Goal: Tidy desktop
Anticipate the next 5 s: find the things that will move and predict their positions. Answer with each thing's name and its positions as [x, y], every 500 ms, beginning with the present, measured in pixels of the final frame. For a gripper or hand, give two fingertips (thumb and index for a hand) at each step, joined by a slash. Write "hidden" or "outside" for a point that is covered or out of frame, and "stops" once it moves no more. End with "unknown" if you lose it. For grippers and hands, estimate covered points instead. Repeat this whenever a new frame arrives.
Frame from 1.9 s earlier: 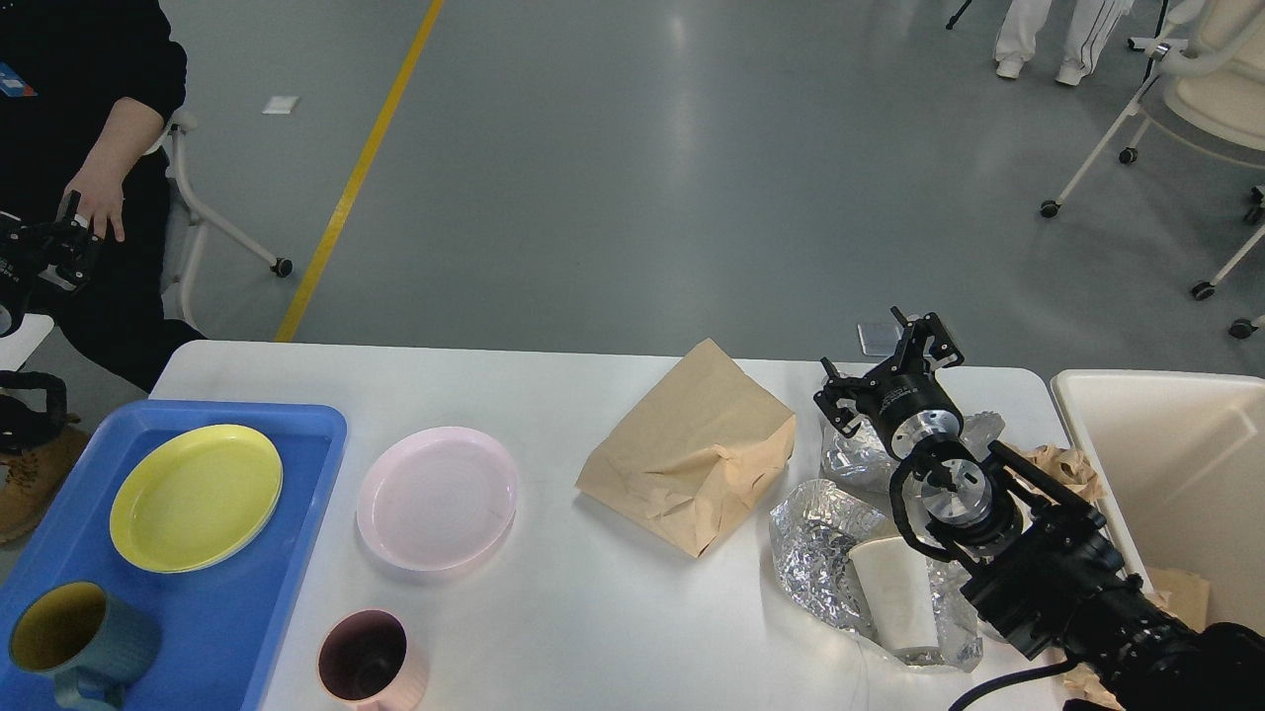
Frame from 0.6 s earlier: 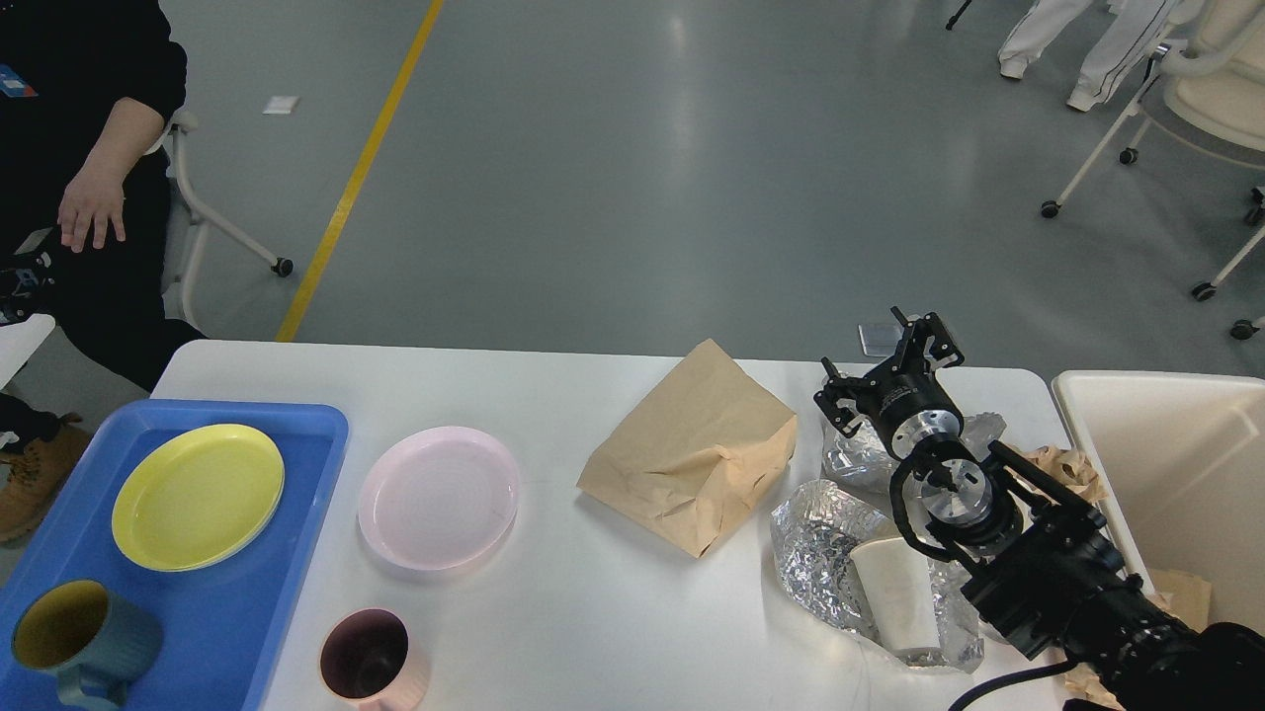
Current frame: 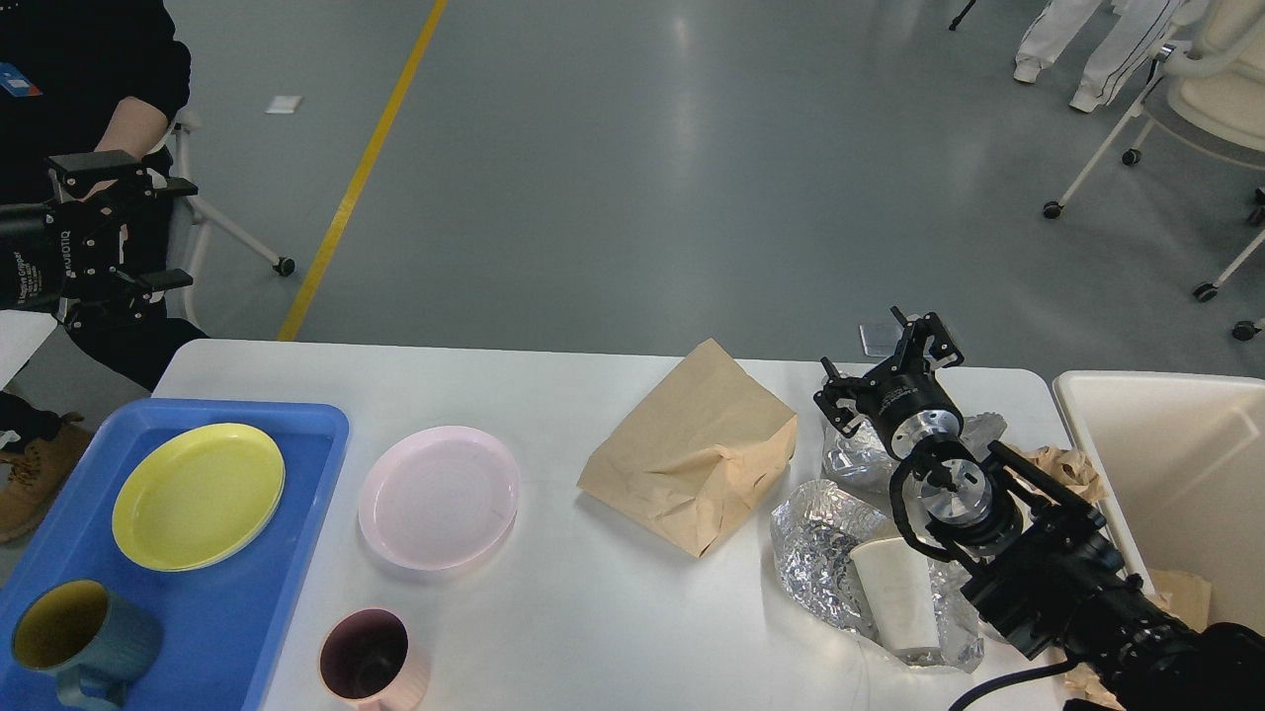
pink mug: [372, 664] [372, 664] [372, 664] [372, 664] [372, 664] [372, 664] [372, 664] [372, 664] [369, 658] [367, 638] [325, 604]
human hand: [65, 213]/[73, 237] [59, 215]/[65, 239] [85, 217]/[91, 241] [82, 222]/[87, 246] [72, 239]/[83, 257] stops
robot's left gripper: [192, 191]/[184, 273] [242, 259]/[183, 315] [250, 337]/[158, 357] [302, 438]/[208, 453] [356, 510]/[264, 526] [361, 599]/[269, 616] [348, 627]/[256, 642] [358, 639]/[282, 651] [310, 651]/[310, 651] [315, 639]/[315, 639] [287, 602]/[287, 602]

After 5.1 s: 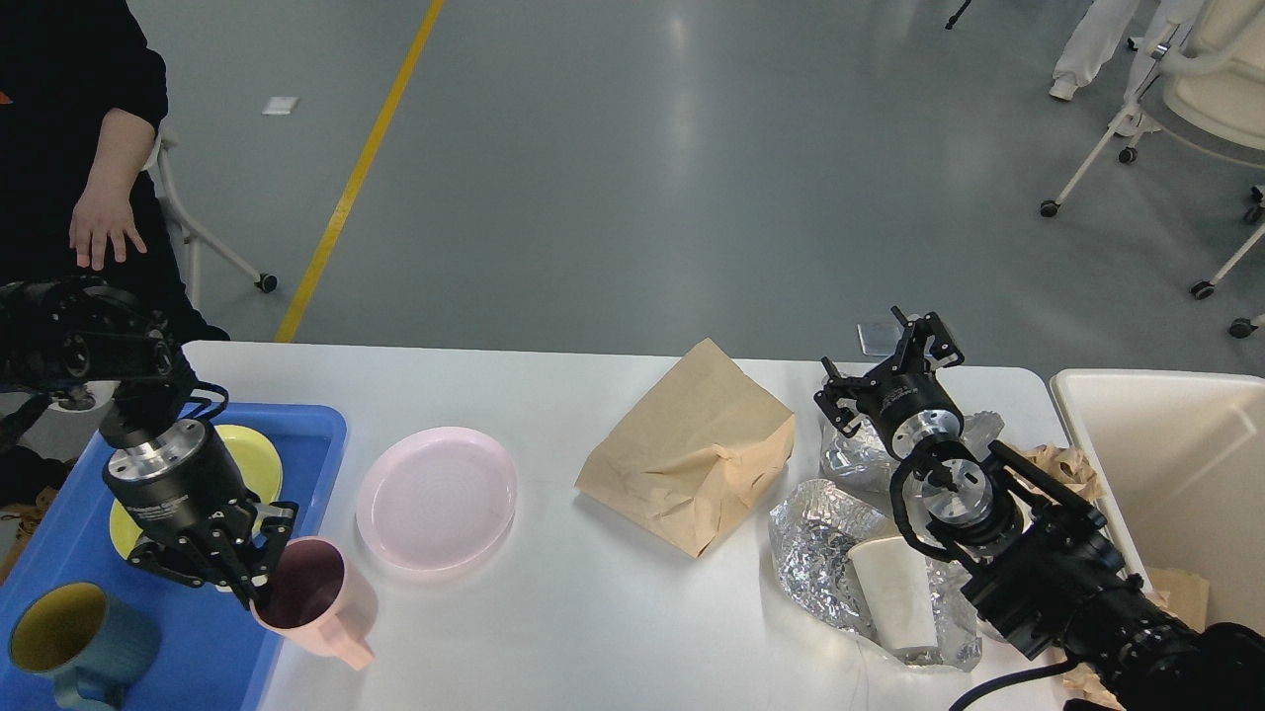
pink mug: [314, 596] [197, 591] [192, 605] [189, 619] [193, 634] [190, 639] stops
robot's left gripper: [257, 600]/[257, 600] [130, 603]/[130, 603] [119, 622]/[119, 622] [111, 638]/[111, 638] [143, 637]/[105, 653] [162, 615]/[67, 656] [136, 467]/[26, 489] [198, 193]/[76, 198] [334, 382]/[241, 386] [375, 501]/[292, 515] [298, 502]/[211, 524]

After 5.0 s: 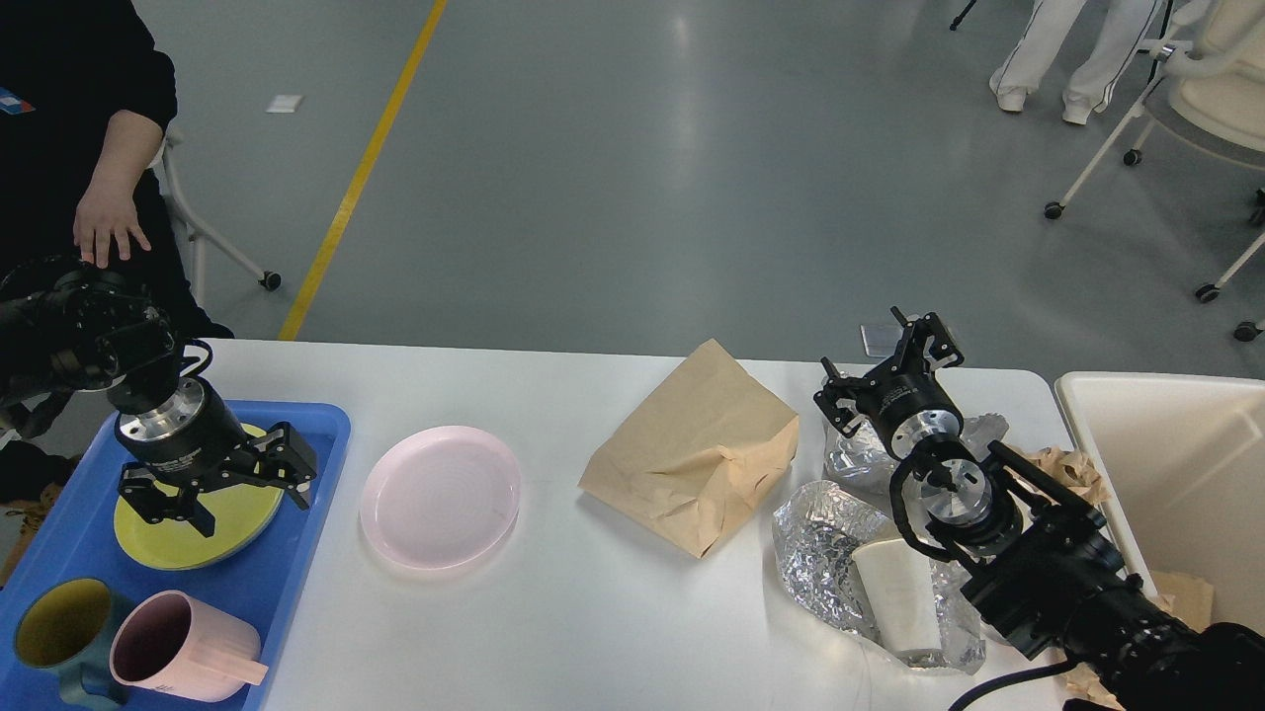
human hand: [75, 243]/[87, 265] [69, 245]/[81, 267] [83, 253]/[97, 275] [89, 265]/[107, 286] [83, 266]/[99, 286] [77, 255]/[91, 276] stops
robot's left gripper: [296, 502]/[209, 524] [271, 480]/[191, 518] [241, 444]/[172, 497] [256, 504]/[192, 563] [289, 512]/[225, 569] [295, 518]/[230, 574] [315, 465]/[248, 517] [350, 452]/[286, 502] [366, 461]/[308, 516] [388, 463]/[333, 518] [389, 481]/[335, 537]

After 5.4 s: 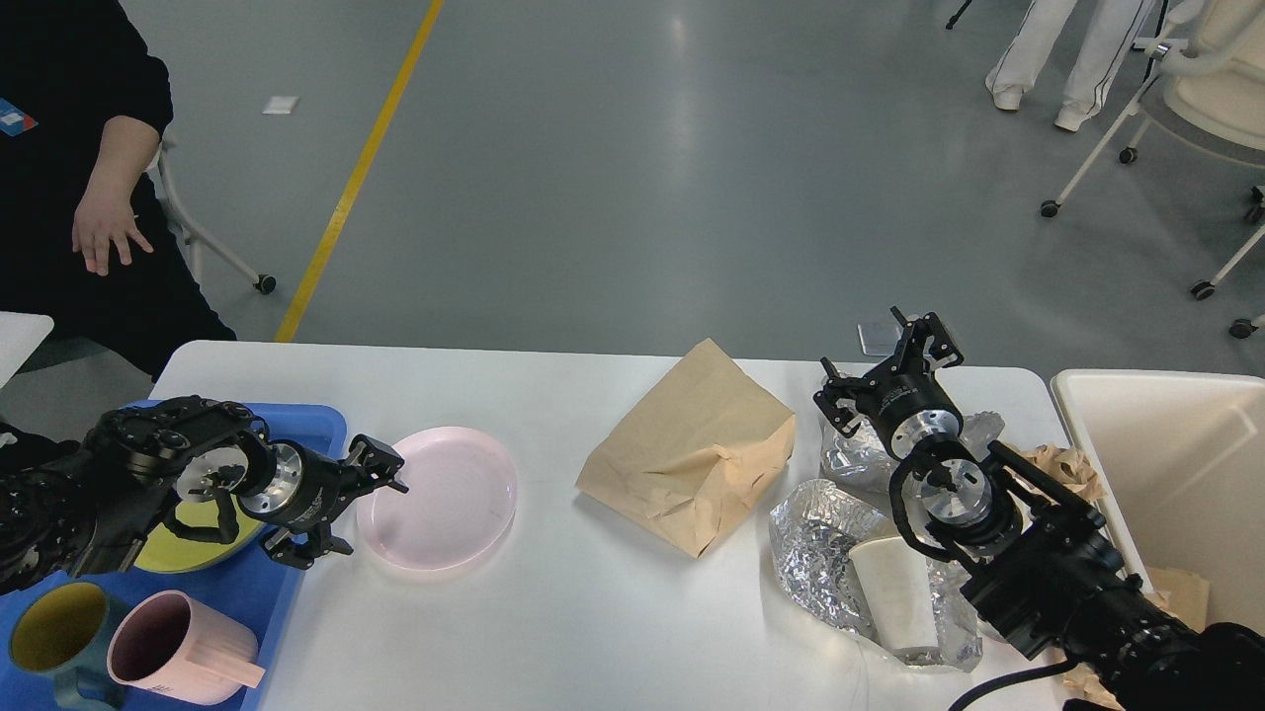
pink plate: [437, 500] [437, 500] [437, 500] [437, 500] [437, 500] [413, 459] [365, 382] [318, 308] [266, 350] [204, 403] [159, 447]
robot's left gripper: [393, 493]/[345, 543] [384, 521]/[357, 547] [382, 536]/[363, 554] [379, 544]/[360, 563] [374, 554]/[374, 554] [366, 558]/[366, 558] [326, 471]/[326, 471] [230, 359]/[230, 359] [102, 454]/[101, 455] [59, 513]/[58, 514] [83, 515]/[80, 519]

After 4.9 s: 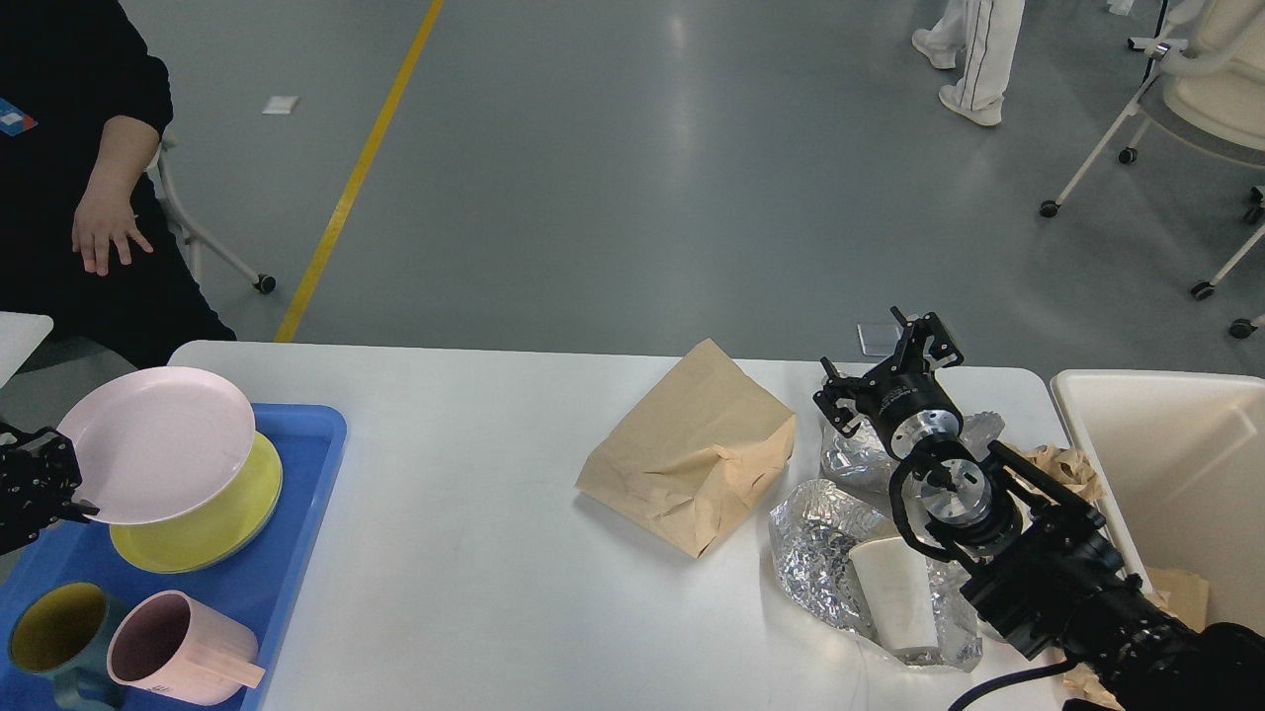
pink plate: [156, 444] [181, 475] [196, 496] stops
robot's left gripper: [76, 513]/[74, 516] [97, 525]/[90, 533] [102, 472]/[44, 547] [69, 363]/[39, 442] [162, 278]/[191, 353] [88, 213]/[175, 261] [121, 236]/[205, 279] [103, 246]/[192, 285] [124, 254]/[213, 290] [139, 277]/[230, 303] [140, 300]/[231, 324]

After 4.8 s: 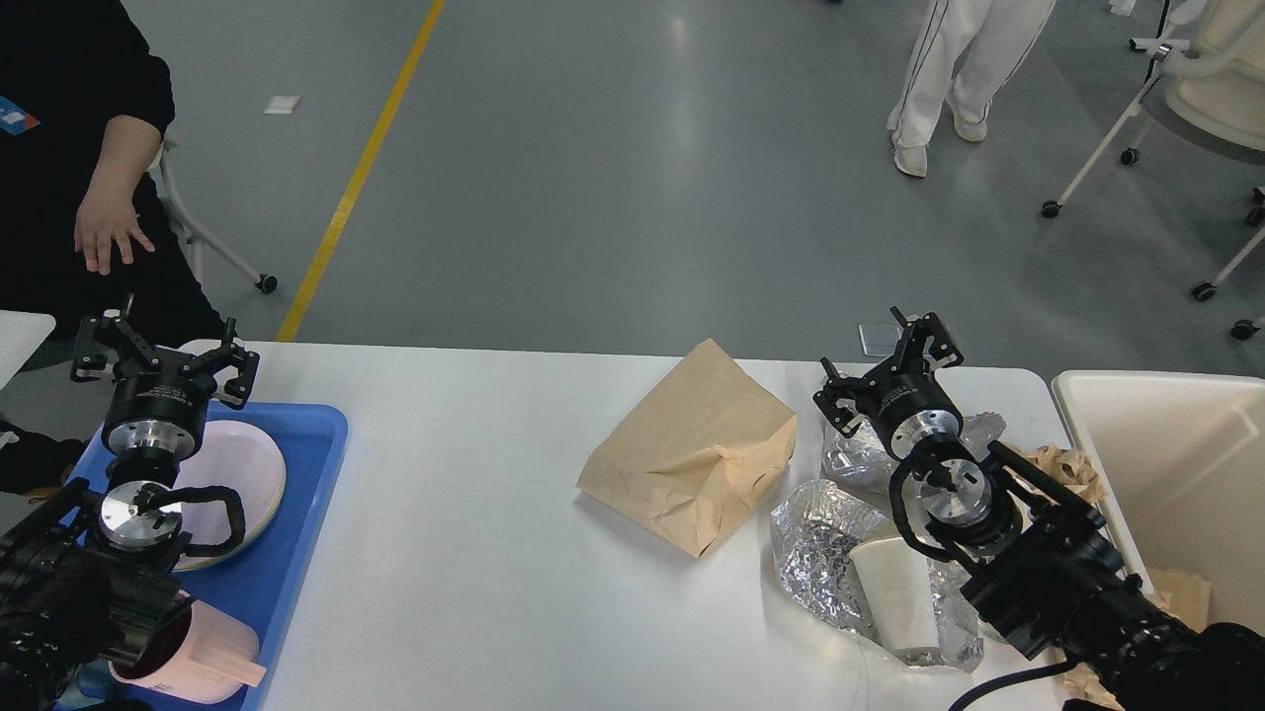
robot's right gripper: [889, 303]/[826, 350] [889, 303]/[826, 350] [889, 303]/[826, 350] [885, 300]/[822, 348] [898, 286]/[834, 333] [937, 318]/[864, 347] [988, 195]/[905, 233] [884, 165]/[854, 244] [865, 330]/[929, 371] [855, 335]/[939, 352] [763, 321]/[859, 335]

